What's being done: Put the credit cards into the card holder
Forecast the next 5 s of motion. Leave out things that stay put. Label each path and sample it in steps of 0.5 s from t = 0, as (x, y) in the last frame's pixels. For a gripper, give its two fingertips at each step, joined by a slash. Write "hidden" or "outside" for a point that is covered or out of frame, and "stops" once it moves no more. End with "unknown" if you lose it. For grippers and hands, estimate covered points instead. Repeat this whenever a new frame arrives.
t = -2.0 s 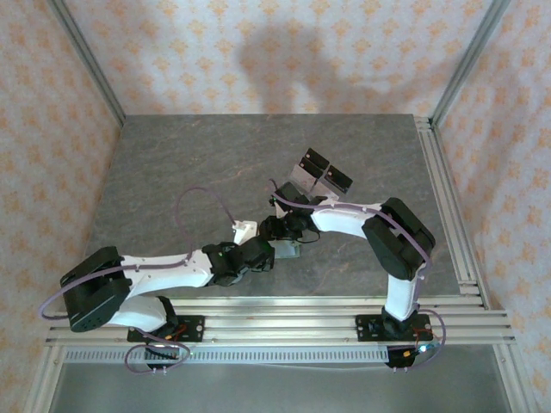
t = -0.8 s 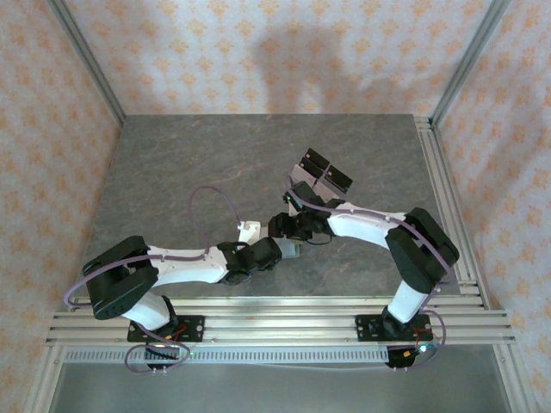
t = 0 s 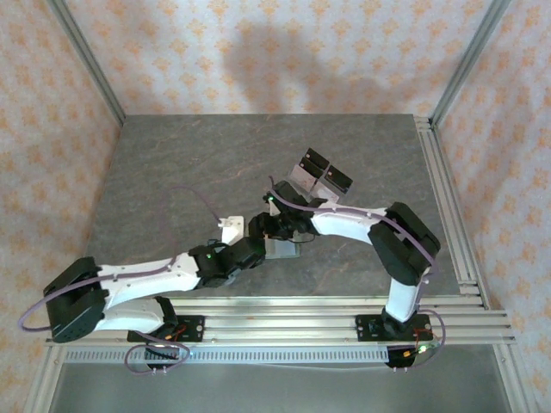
pale pink credit card: (325, 195) (325, 195) (325, 195) (325, 195) (325, 195) (325, 196) (323, 198) (321, 198) (318, 198) (313, 199) (308, 200)
robot's left gripper: (225, 241)/(257, 241) (208, 244)/(241, 241) (208, 245)/(240, 242) (219, 238)/(250, 238) (219, 238)/(250, 238) (219, 239)/(250, 238) (219, 239)/(250, 238) (219, 239)/(250, 238) (219, 239)/(250, 238) (220, 236)/(251, 236) (220, 233)/(251, 235)
robot's right gripper: (251, 234)/(265, 235) (242, 236)/(256, 238) (275, 191)/(290, 192) (321, 192)/(335, 189) (323, 190)/(335, 187) (321, 193)/(331, 190) (322, 194)/(327, 192) (321, 195)/(326, 194) (322, 195)/(322, 195) (320, 191)/(320, 191) (312, 197)/(312, 197)

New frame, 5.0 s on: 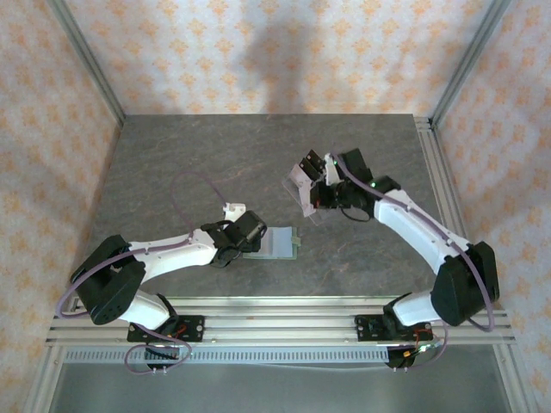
pale pink credit card: (308, 200) (294, 215) (279, 230) (277, 234) (275, 237) (274, 239) (272, 240) (270, 241) (267, 242) stops
robot's left gripper: (220, 233)/(251, 235) (222, 236)/(252, 239) (220, 237)/(250, 239) (219, 238)/(250, 239) (219, 239)/(249, 239) (219, 239)/(249, 239) (219, 239)/(249, 239) (219, 239)/(249, 239) (218, 239)/(248, 239) (213, 239)/(243, 240) (201, 236)/(232, 234)
robot's right gripper: (312, 197)/(312, 197) (291, 231)/(291, 231) (285, 229)/(285, 229) (285, 234)/(285, 234) (282, 236)/(282, 236) (282, 239)/(282, 239) (280, 241)/(280, 241) (280, 242)/(280, 242) (274, 242)/(274, 242) (265, 238)/(273, 242) (272, 231)/(276, 231)

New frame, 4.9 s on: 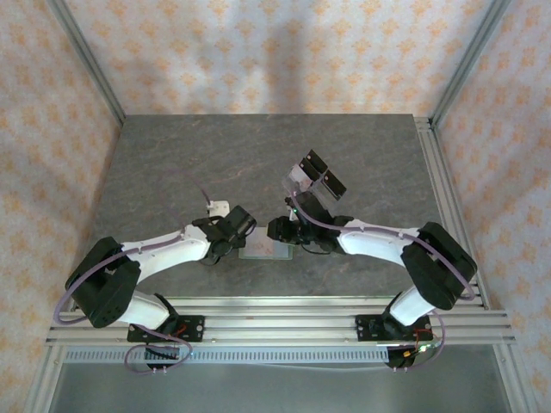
robot's right gripper: (269, 231)/(276, 232) (280, 242)/(280, 242) (274, 242)/(274, 242) (263, 241)/(263, 241) (267, 234)/(267, 234) (276, 245)/(276, 245) (270, 242)/(270, 242) (265, 242)/(265, 242) (277, 243)/(277, 243) (274, 238)/(274, 238) (270, 238)/(270, 238)

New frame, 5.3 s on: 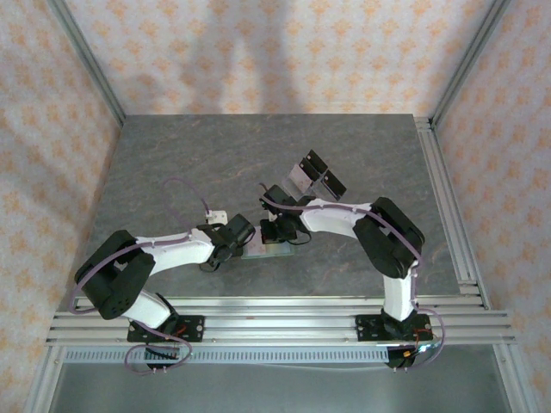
green card holder wallet: (268, 241) (268, 241) (268, 242) (268, 242) (268, 242) (268, 242) (268, 242) (268, 242) (270, 242) (277, 241) (283, 241)
robot's left gripper: (200, 244)/(231, 242) (200, 244)/(231, 242) (200, 244)/(231, 242) (201, 235)/(233, 232) (209, 232)/(240, 228) (227, 232)/(256, 229) (237, 233)/(264, 230) (240, 231)/(268, 229) (245, 229)/(272, 227) (264, 225)/(291, 224) (277, 227)/(303, 226)
robot's right gripper: (266, 240)/(266, 240) (265, 240)/(265, 240) (279, 245)/(279, 245) (282, 227)/(296, 226) (292, 234)/(298, 233) (299, 234)/(299, 234) (299, 234)/(299, 234) (297, 235)/(297, 235) (297, 235)/(297, 235) (298, 235)/(298, 235) (309, 236)/(314, 237)

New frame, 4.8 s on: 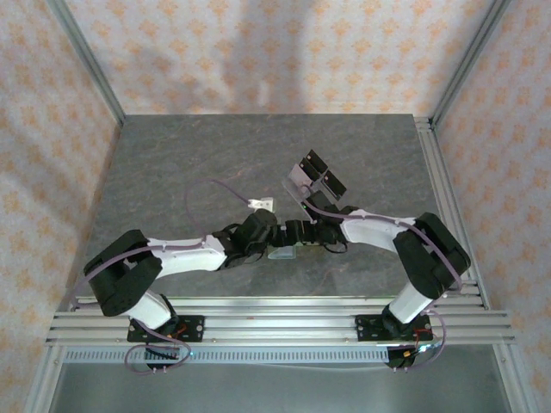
robot's left gripper: (272, 227)/(299, 226) (280, 227)/(306, 225) (288, 237)/(314, 236) (287, 239)/(315, 238) (266, 218)/(298, 220) (234, 235)/(265, 240) (245, 240)/(275, 245) (251, 241)/(280, 249) stops
robot's right gripper: (305, 237)/(309, 238) (310, 233)/(320, 234) (318, 230)/(324, 231) (319, 232)/(328, 234) (314, 229)/(325, 231) (308, 227)/(320, 229) (307, 230)/(318, 232) (304, 230)/(315, 231) (306, 232)/(313, 232) (310, 233)/(310, 233) (305, 231)/(305, 231)

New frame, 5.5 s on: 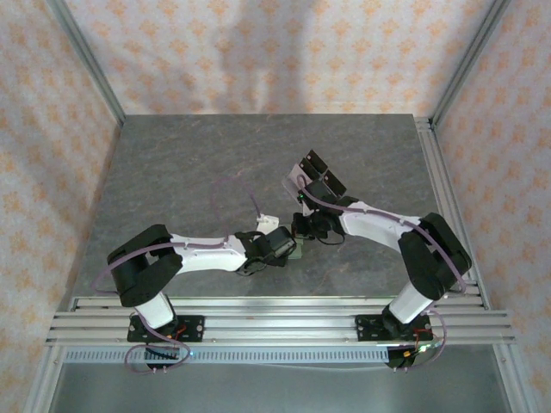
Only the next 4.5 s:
robot's right gripper: (295, 233)/(295, 233) (293, 235)/(293, 235) (292, 235)/(292, 235) (292, 236)/(292, 236) (292, 238)/(292, 238) (293, 240)/(293, 240) (294, 243)/(294, 243) (293, 242)/(293, 242) (293, 244)/(293, 244) (294, 248)/(294, 248)

